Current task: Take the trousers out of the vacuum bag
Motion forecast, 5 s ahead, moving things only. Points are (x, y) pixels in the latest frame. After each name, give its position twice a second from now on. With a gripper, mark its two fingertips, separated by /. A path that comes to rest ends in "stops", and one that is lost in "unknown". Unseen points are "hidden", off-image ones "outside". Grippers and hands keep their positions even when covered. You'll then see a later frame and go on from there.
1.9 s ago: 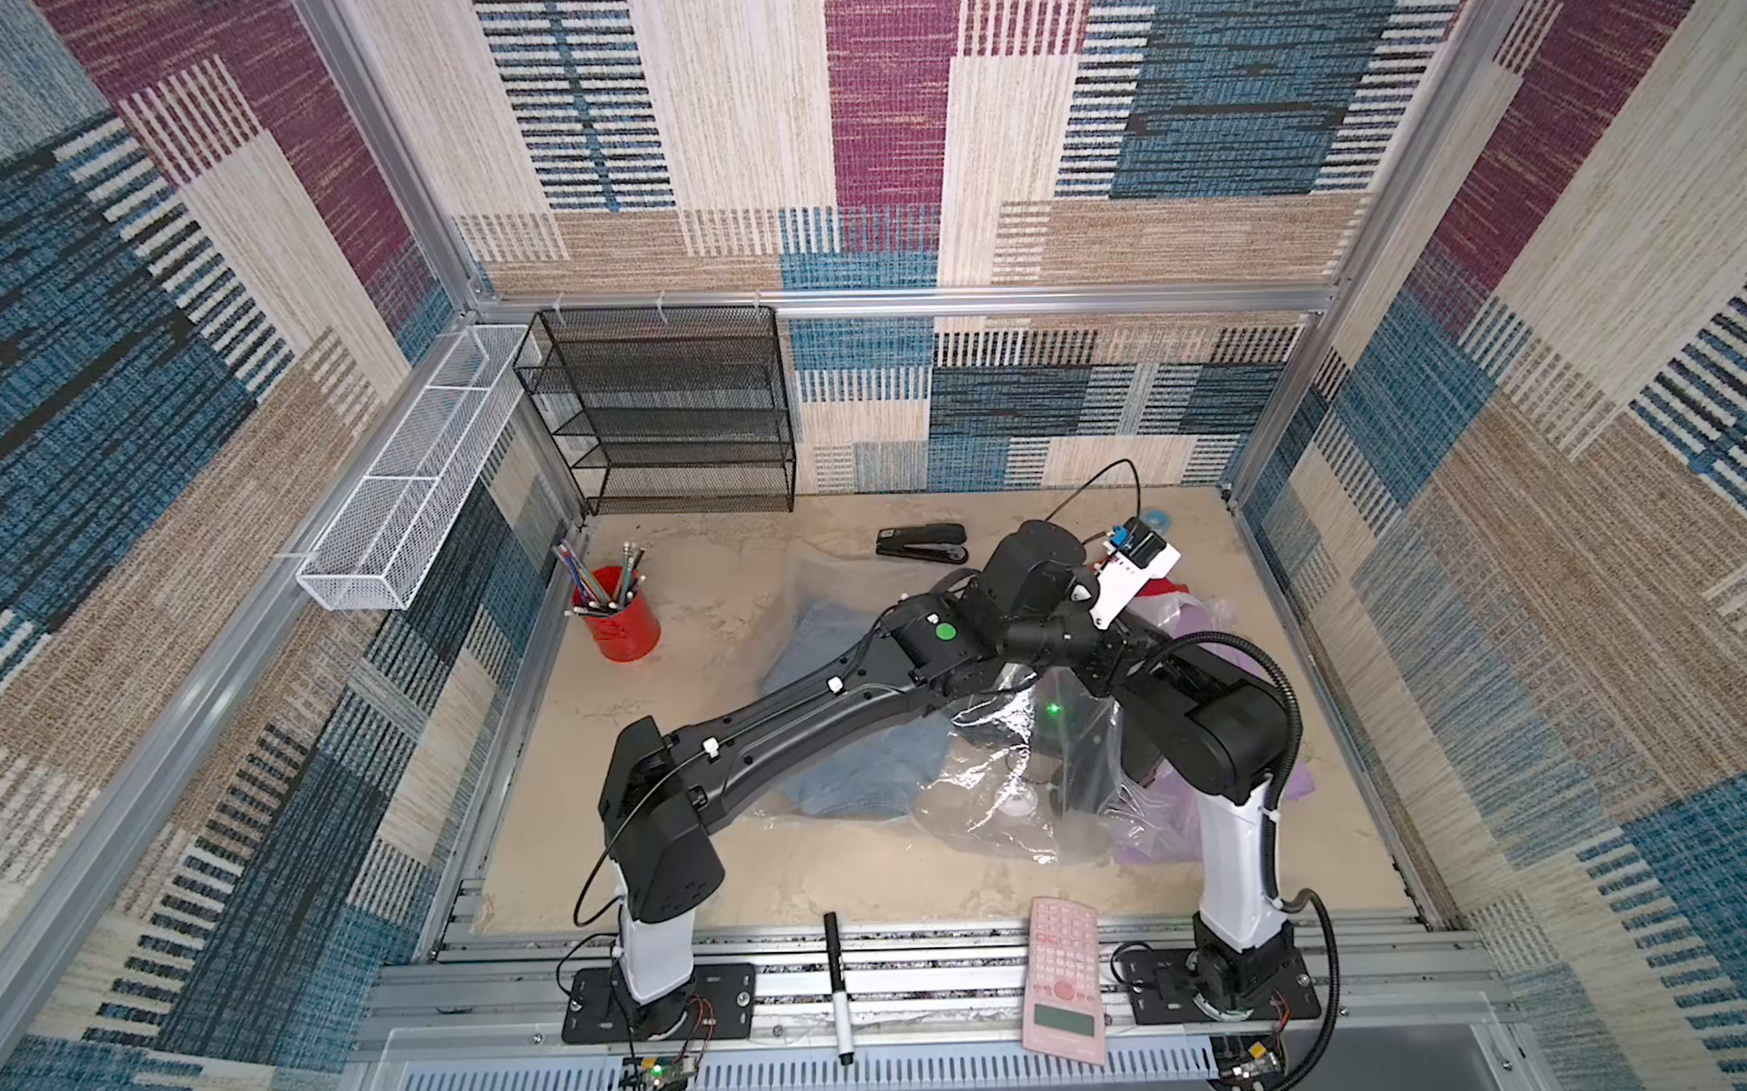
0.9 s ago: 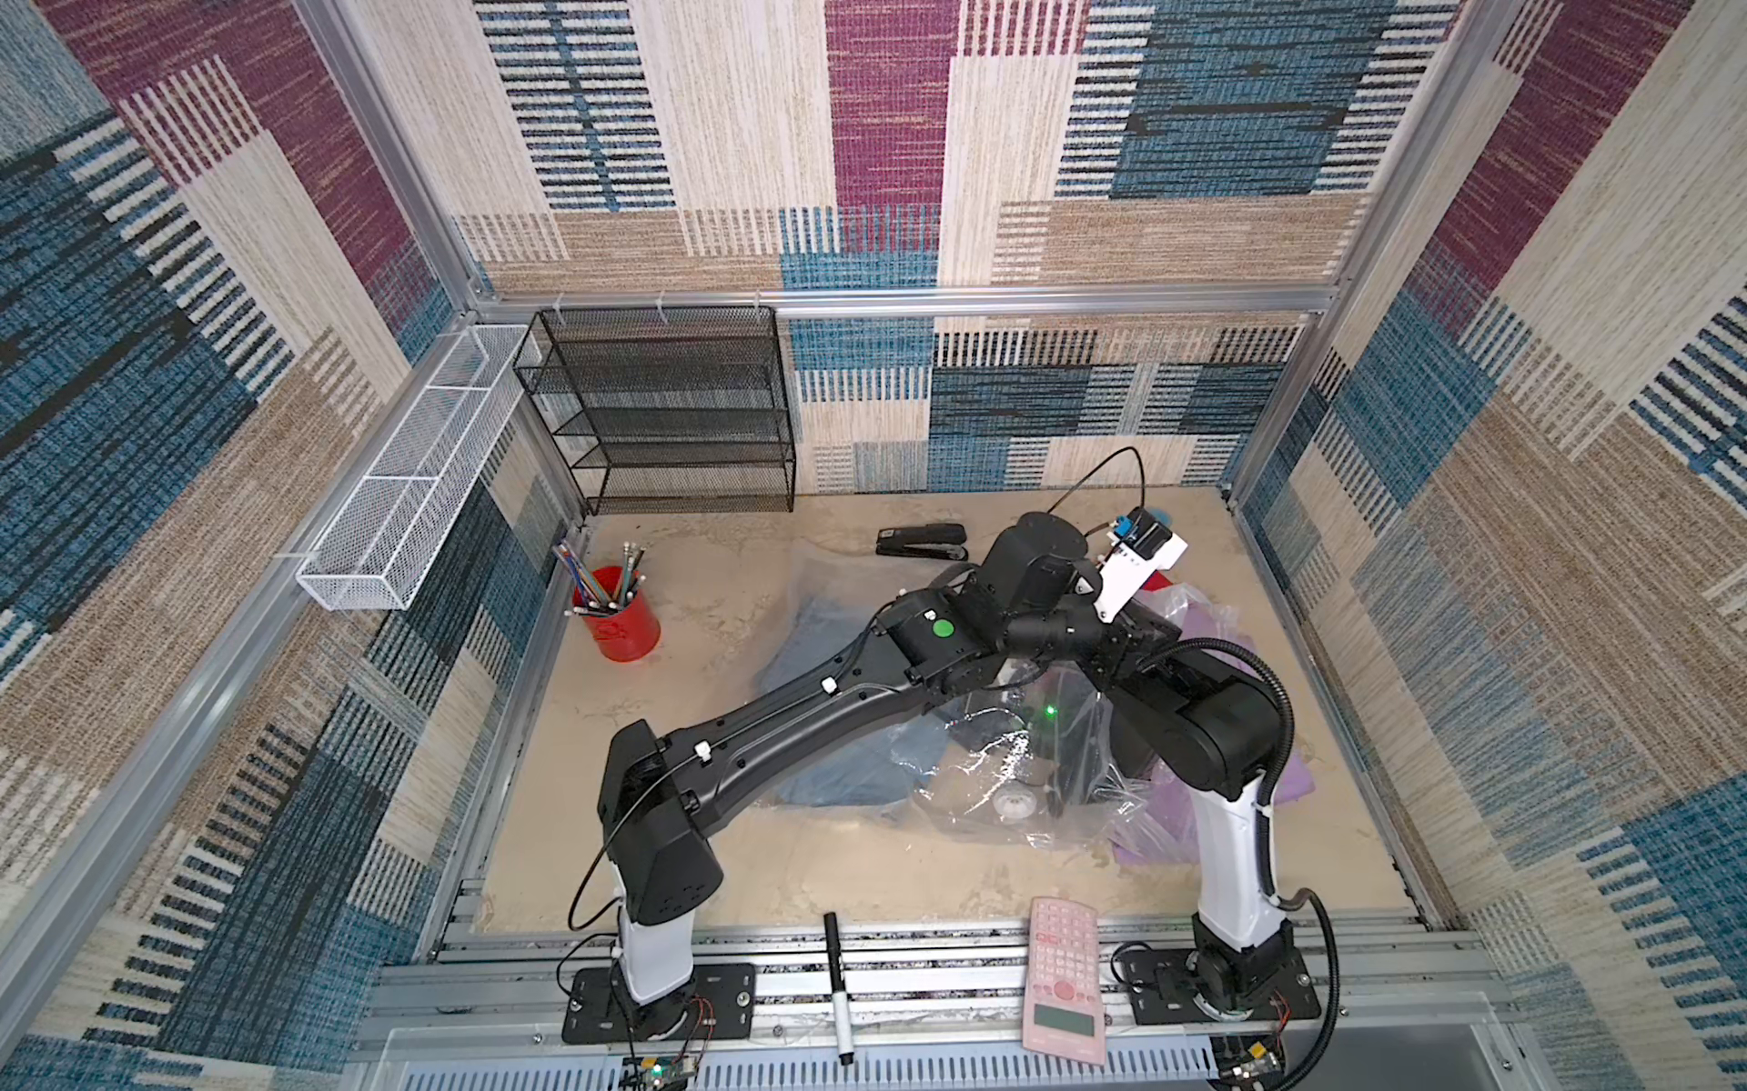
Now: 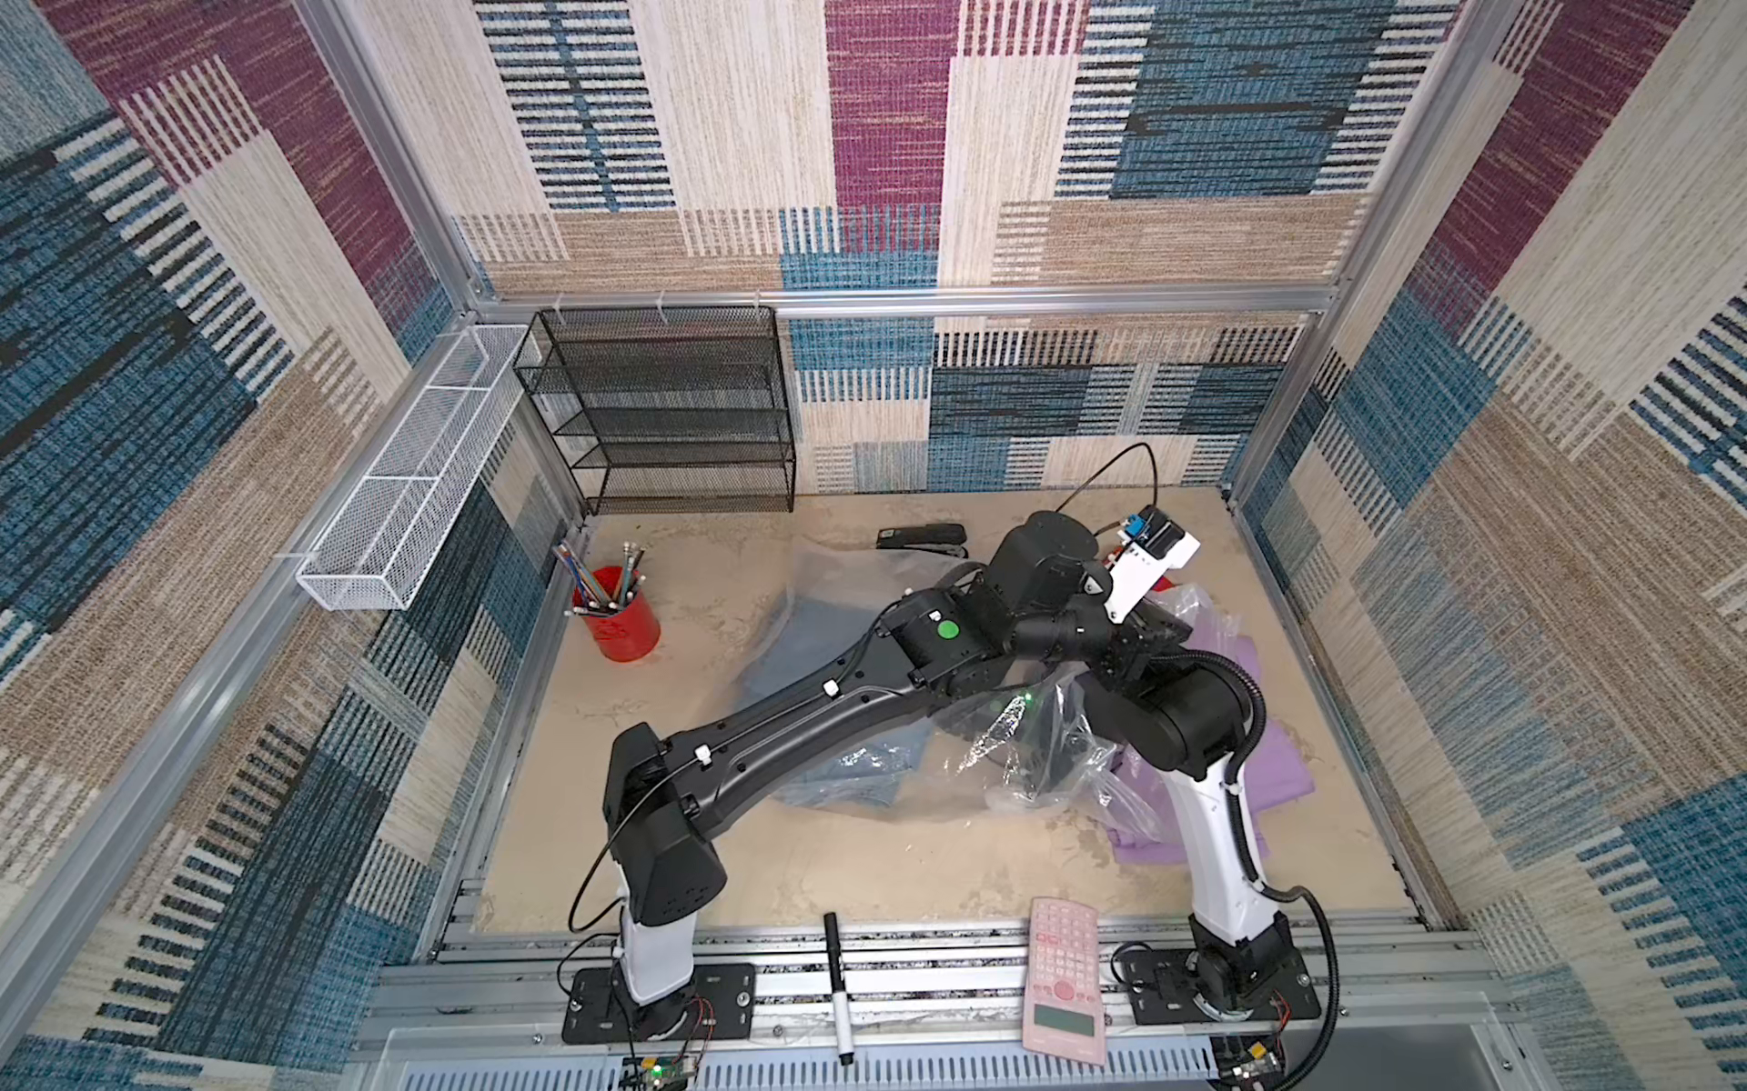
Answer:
blue denim trousers: (849, 693) (873, 704) (912, 698) (951, 704) (996, 708) (1016, 705) stops
clear plastic vacuum bag: (958, 690) (966, 701) (983, 709) (992, 709) (1005, 708) (1002, 706) (994, 715) stops
robot's left gripper: (1189, 635)/(1191, 637) (1191, 637)/(1193, 639) (1183, 644)/(1185, 646) (1167, 629)/(1169, 631) (1160, 619)/(1162, 621) (1114, 592)/(1145, 617) (923, 546)/(991, 570) (789, 624)/(855, 623) (798, 647)/(824, 646) (799, 658)/(823, 657) (803, 649)/(804, 649)
robot's right gripper: (908, 694)/(910, 700) (939, 703)/(940, 705) (973, 666)/(973, 667) (1017, 676)/(1019, 677) (1037, 688)/(1039, 690) (1071, 669)/(1074, 671) (1064, 685)/(1066, 687) stops

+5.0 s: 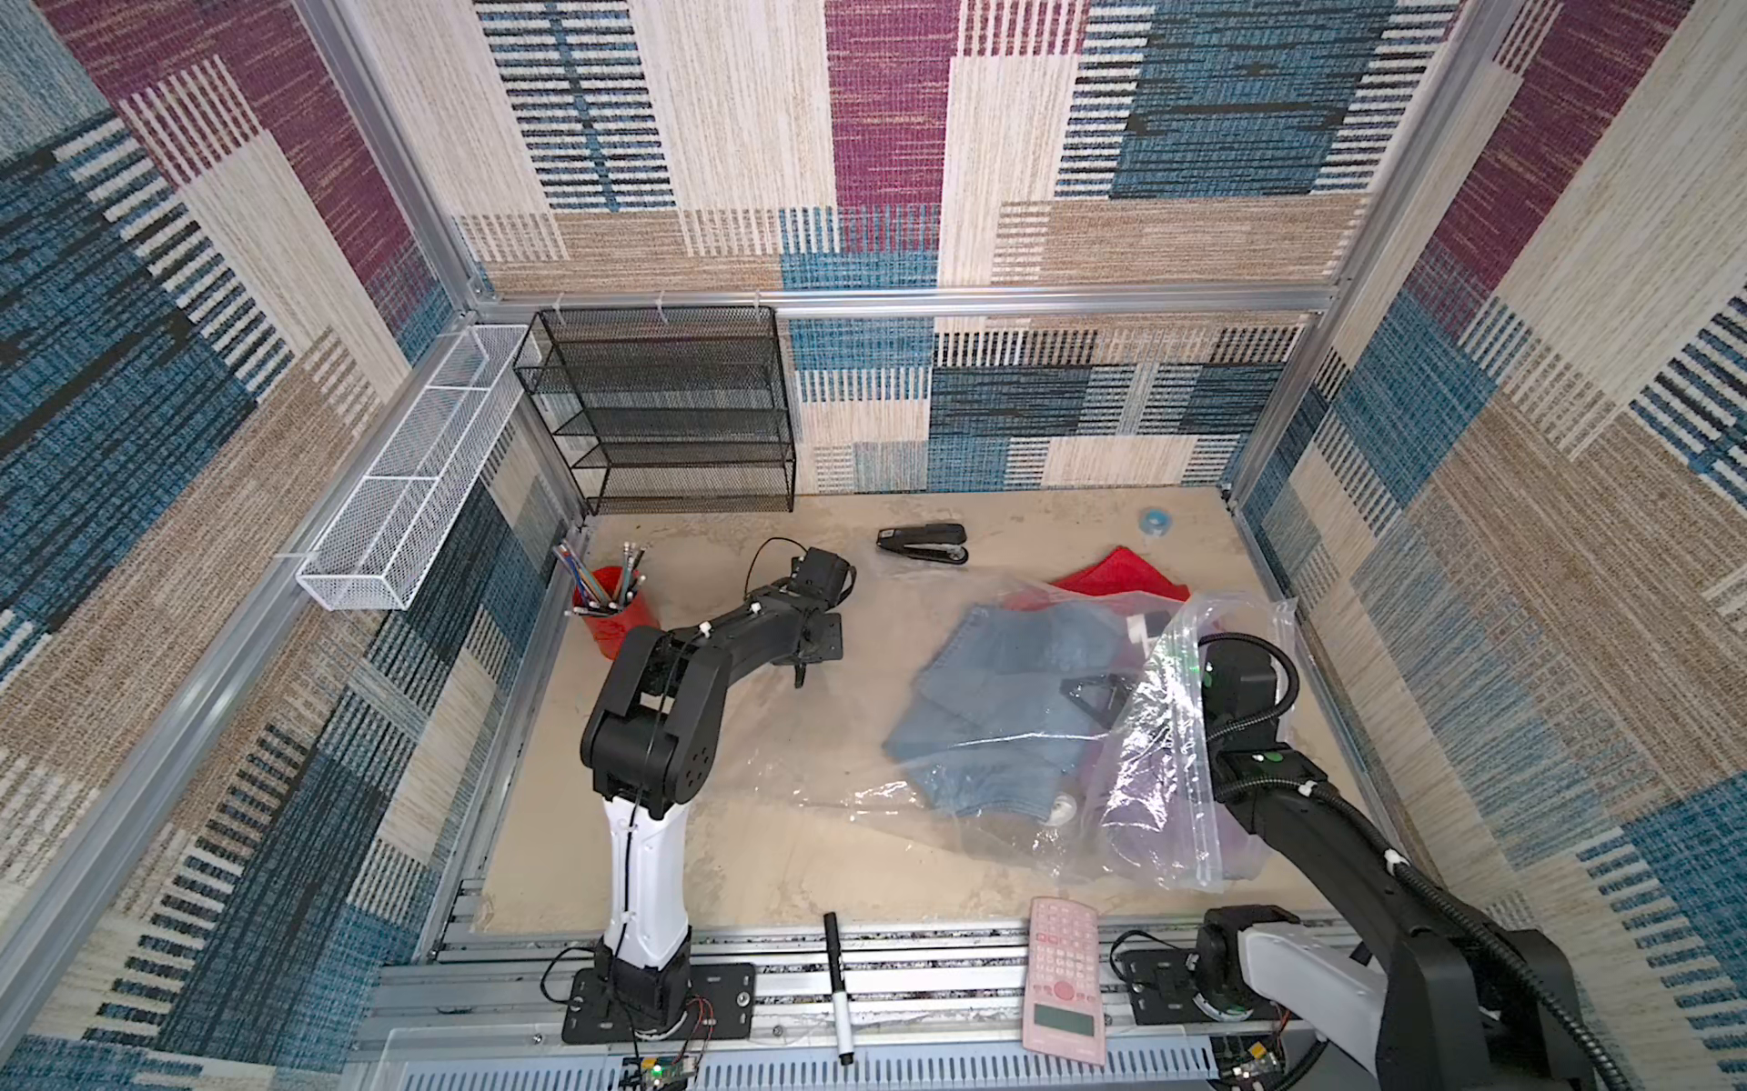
blue denim trousers: (1016, 709) (1086, 690) (1138, 666) (1197, 625) (1298, 589) (1475, 574) (1459, 575) (1440, 577) (1401, 581) (1373, 584) (1375, 582)
clear plastic vacuum bag: (991, 717) (972, 696) (967, 685) (961, 672) (956, 676) stops
robot's left gripper: (804, 650)/(807, 650) (777, 645)/(778, 645) (762, 644)/(764, 644) (754, 646)/(755, 646) (748, 649)/(749, 648) (741, 645)/(742, 645) (755, 591)/(784, 582) (945, 575)/(998, 583) (1089, 705)/(1152, 770) (1119, 742)/(1167, 829) (1149, 768)/(1160, 791)
robot's right gripper: (1063, 685)/(1065, 686) (1115, 656)/(1118, 657) (1158, 631)/(1161, 633) (1215, 580)/(1220, 582) (1297, 561)/(1304, 564) (1456, 541)/(1465, 545) (1455, 527)/(1464, 531) (1426, 531)/(1435, 536) (1396, 536)/(1404, 540) (1376, 541)/(1384, 545) (1378, 543)/(1385, 546)

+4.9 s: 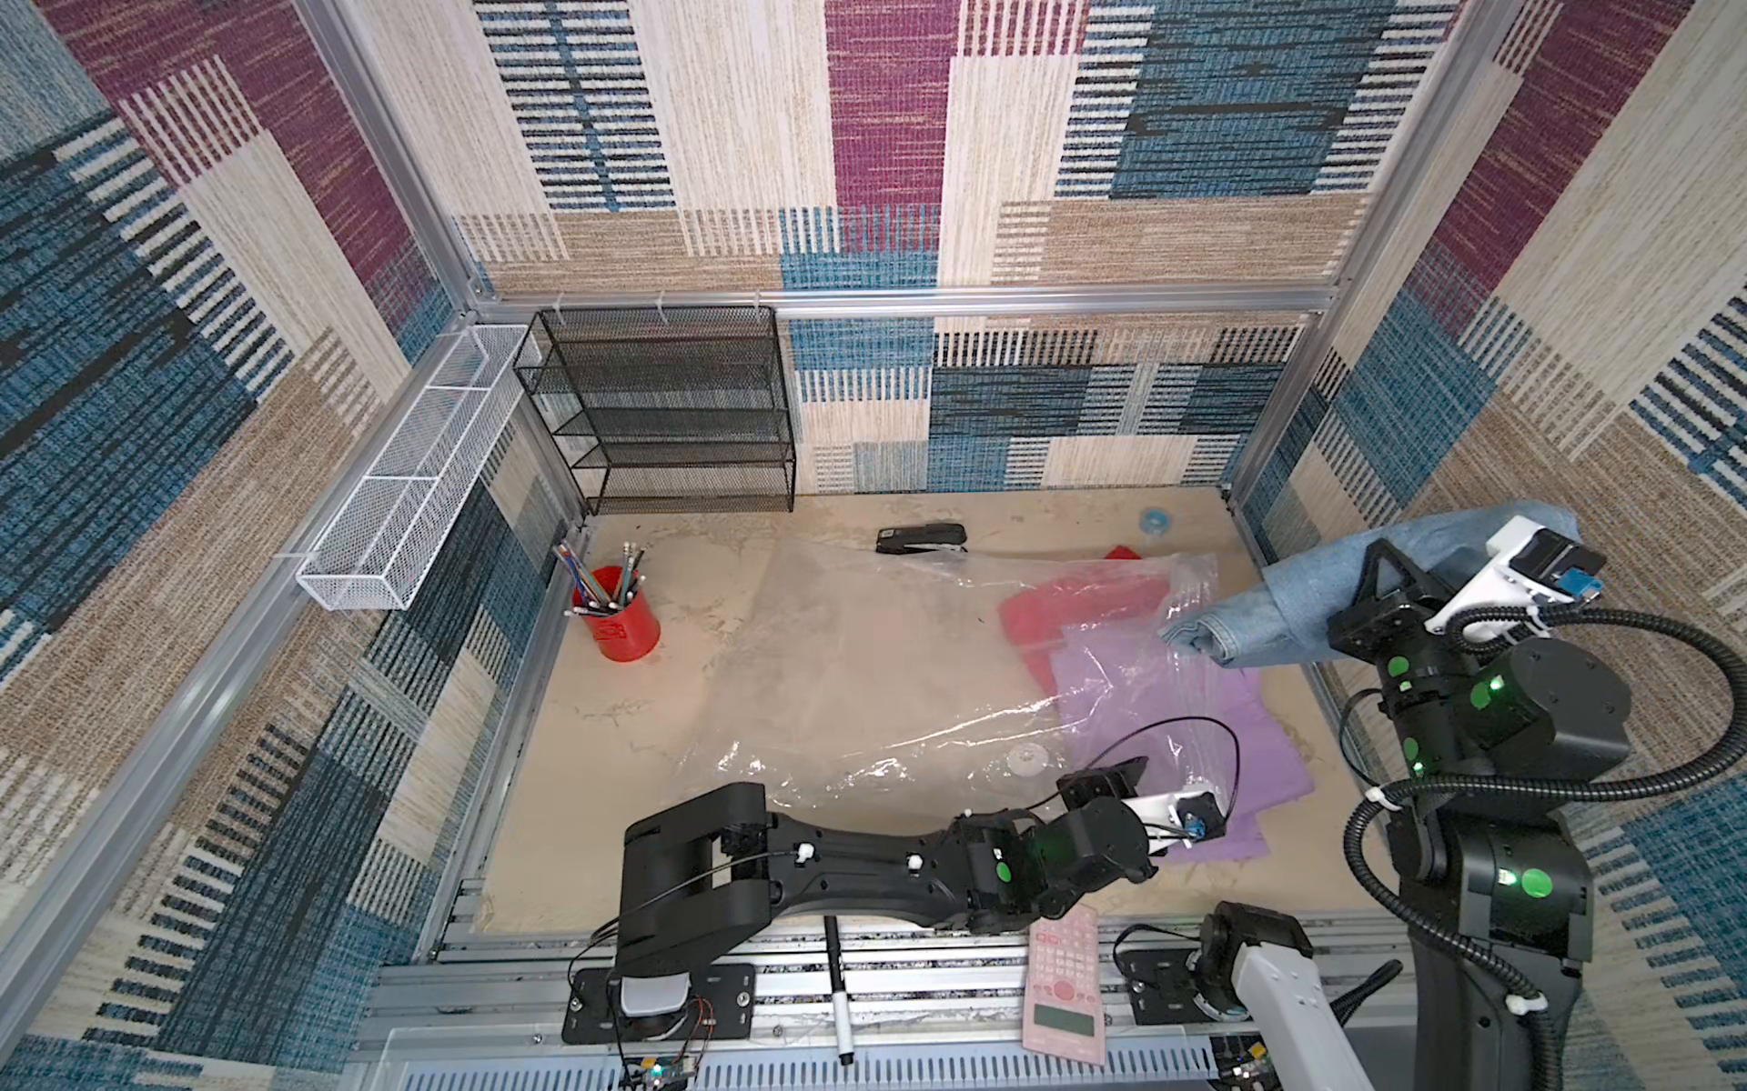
blue denim trousers: (1373, 584) (1389, 570) (1373, 589) (1276, 554) (1213, 568) (1193, 646) (1194, 681) (1198, 692) stops
clear plastic vacuum bag: (953, 685) (939, 676) (873, 633) (864, 600) (860, 590) (864, 593) (869, 599) (875, 605) (887, 622) (910, 646) (920, 658)
robot's left gripper: (1145, 761)/(1163, 801) (1129, 729)/(1129, 731) (1031, 607)/(1032, 608) (961, 524)/(963, 525) (949, 527)/(952, 528) (957, 532)/(959, 533) (973, 541)/(975, 541) (989, 542)/(991, 543) (1049, 600)/(1051, 601) (1038, 678)/(1078, 719) (902, 621)/(904, 622)
robot's right gripper: (1377, 543)/(1385, 546) (1393, 532)/(1401, 535) (1376, 541)/(1384, 545) (1251, 536)/(1256, 539) (1211, 554)/(1215, 555) (1198, 645)/(1207, 652) (1205, 669)/(1243, 714) (1225, 614)/(1268, 651) (1110, 601)/(1127, 614) (1207, 576)/(1238, 595) (1090, 504)/(1120, 500)

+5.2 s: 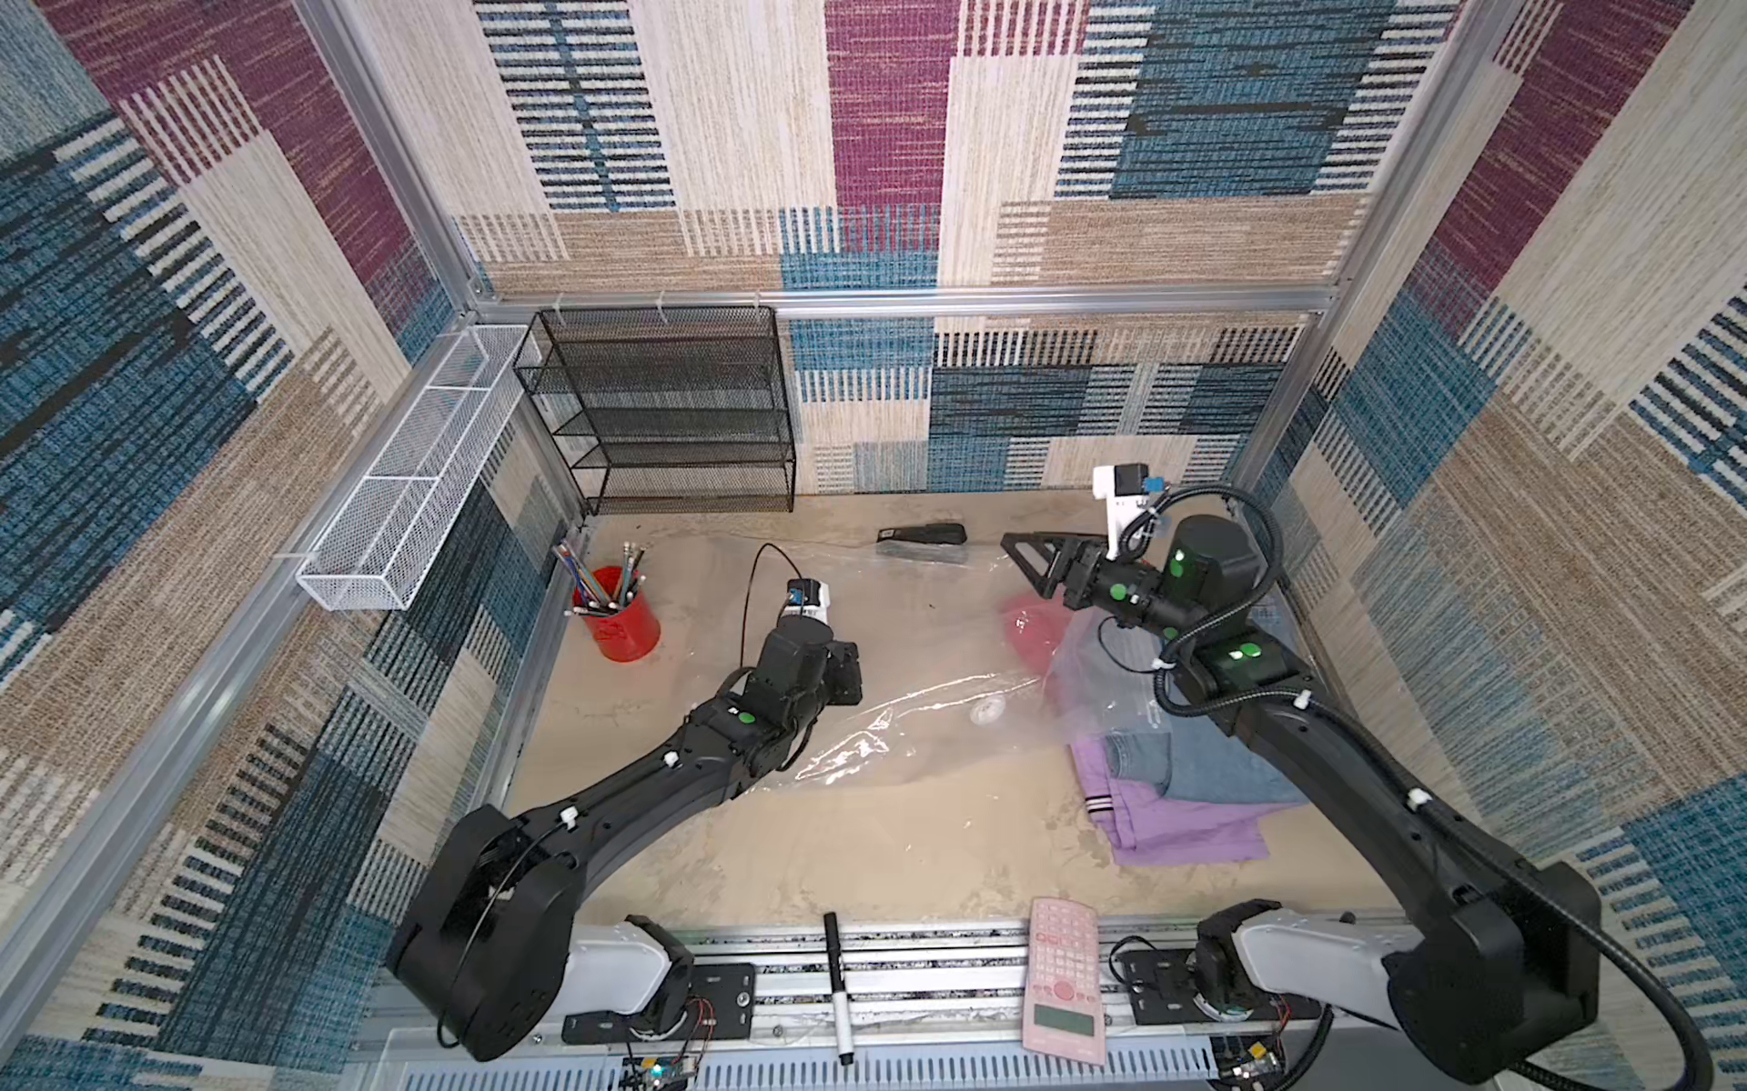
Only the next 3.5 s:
robot's left gripper: (847, 650)/(849, 650) (807, 738)/(809, 738) (793, 681)/(806, 677) (632, 655)/(696, 637) (630, 684)/(688, 674) (639, 664)/(705, 654) stops
robot's right gripper: (1007, 537)/(1034, 537) (1089, 670)/(1114, 691) (1116, 600)/(1142, 607) (1135, 569)/(1174, 573) (1153, 574)/(1204, 580) (1156, 608)/(1221, 617) (1146, 638)/(1215, 648) (1132, 632)/(1201, 633)

